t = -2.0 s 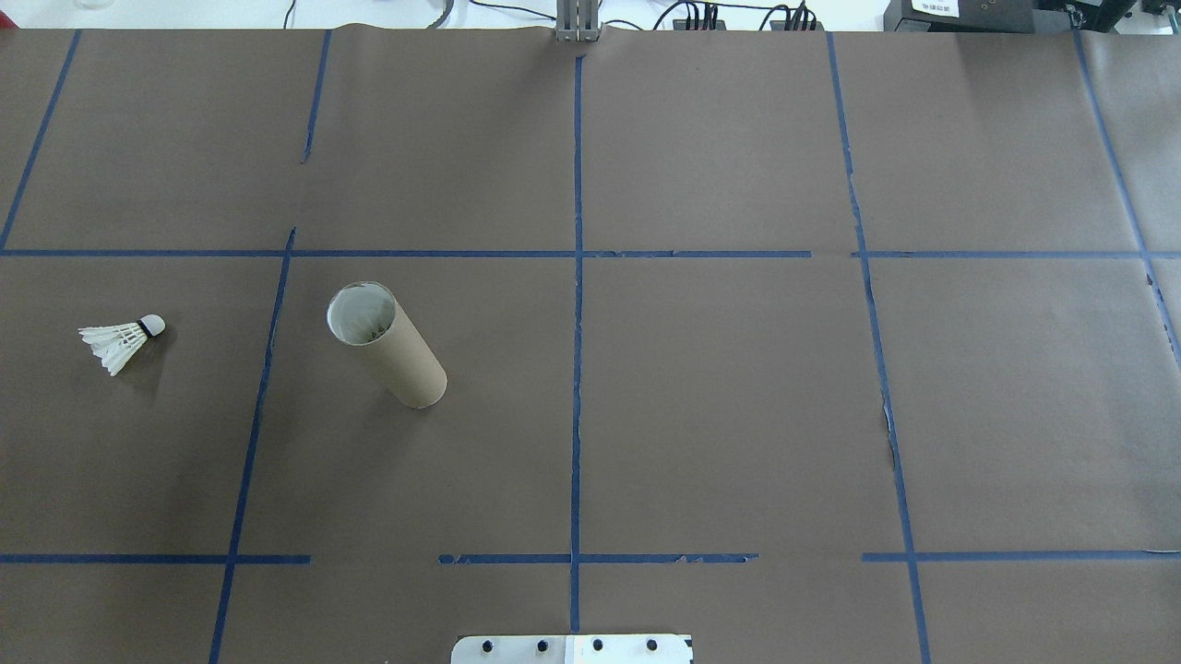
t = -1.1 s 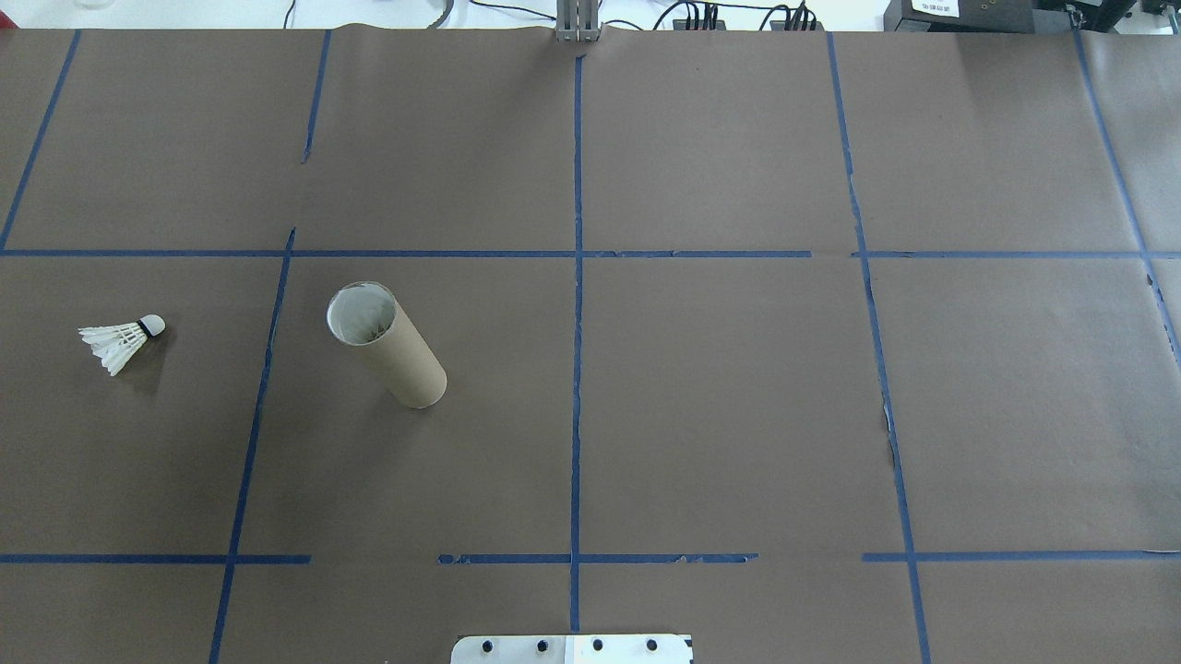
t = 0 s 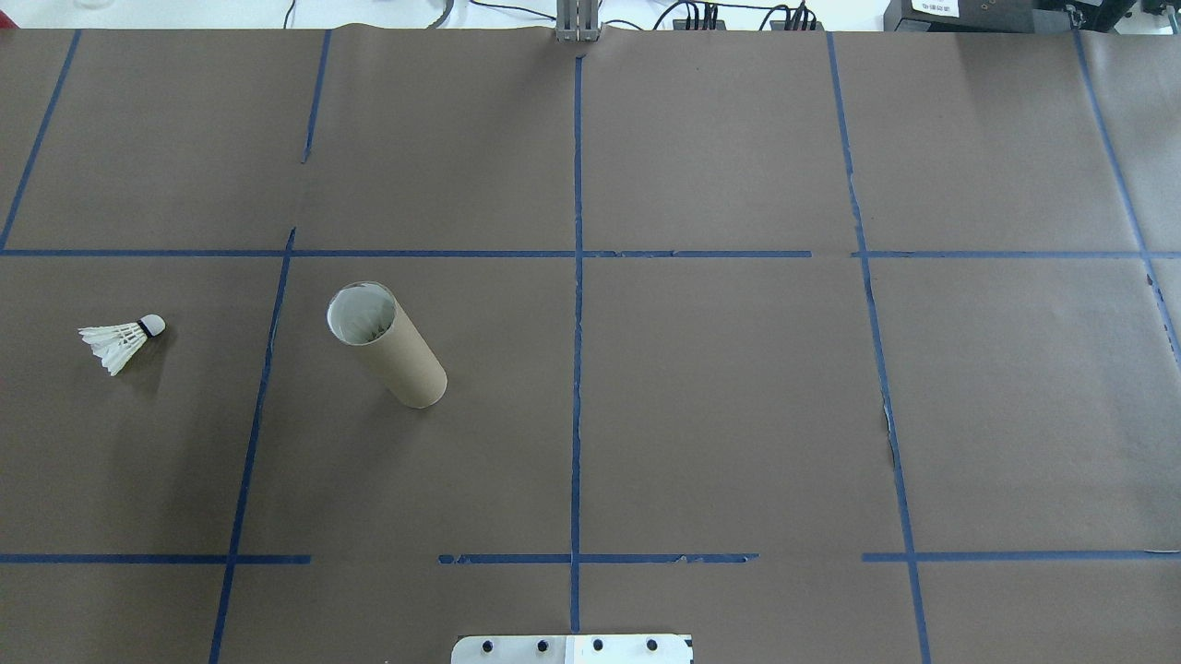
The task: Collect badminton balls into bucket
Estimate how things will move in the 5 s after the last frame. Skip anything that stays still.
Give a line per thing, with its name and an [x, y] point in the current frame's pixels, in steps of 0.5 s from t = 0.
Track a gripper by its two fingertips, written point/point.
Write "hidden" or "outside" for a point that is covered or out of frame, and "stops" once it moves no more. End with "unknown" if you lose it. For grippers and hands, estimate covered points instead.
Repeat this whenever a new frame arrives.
white feather shuttlecock: [120, 343] [120, 343] [120, 343] [120, 343] [120, 343] [120, 343] [121, 342] [126, 348] [150, 351] [166, 309] [158, 223]
black robot gripper: outside outside outside [69, 332]/[34, 374] [113, 319]/[83, 366] [125, 312]/[99, 358] [122, 331]/[114, 345] [126, 341]/[122, 346] [149, 342]/[145, 348] [165, 298]/[161, 305] [158, 210]/[154, 218]

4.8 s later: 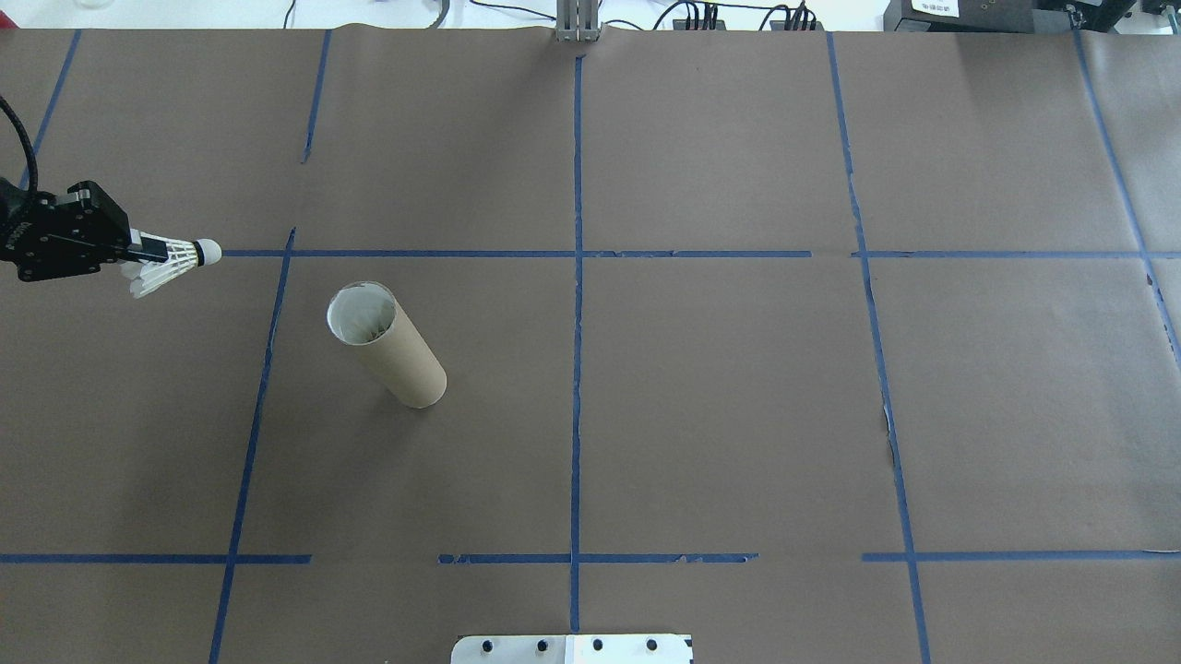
white feather shuttlecock: [168, 262] [146, 182] [147, 118] [192, 111] [250, 168] [278, 215] [312, 242] [326, 235] [328, 244] [338, 278] [356, 308]
black robot gripper: [166, 249]/[162, 256] [149, 168]/[145, 176] [155, 104]/[152, 113] [209, 97]/[205, 106] [275, 158]/[269, 167] [305, 207]/[299, 216] [337, 238]/[332, 245] [352, 233]/[347, 241] [353, 242]/[347, 249] [361, 273]/[355, 281] [376, 300]/[370, 307]

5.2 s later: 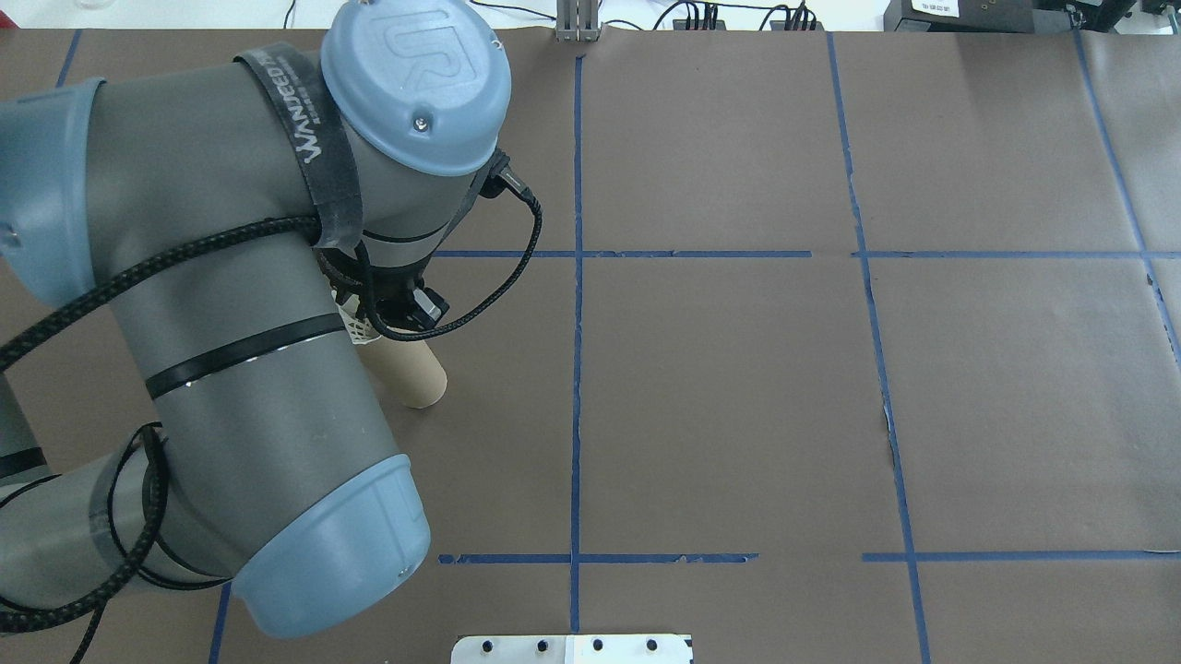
black robot gripper: [380, 308]/[375, 315] [381, 283]/[348, 279] [354, 224]/[316, 210] [260, 159]/[226, 138] [158, 119]/[132, 100] [51, 133]/[26, 116] outside outside outside outside outside

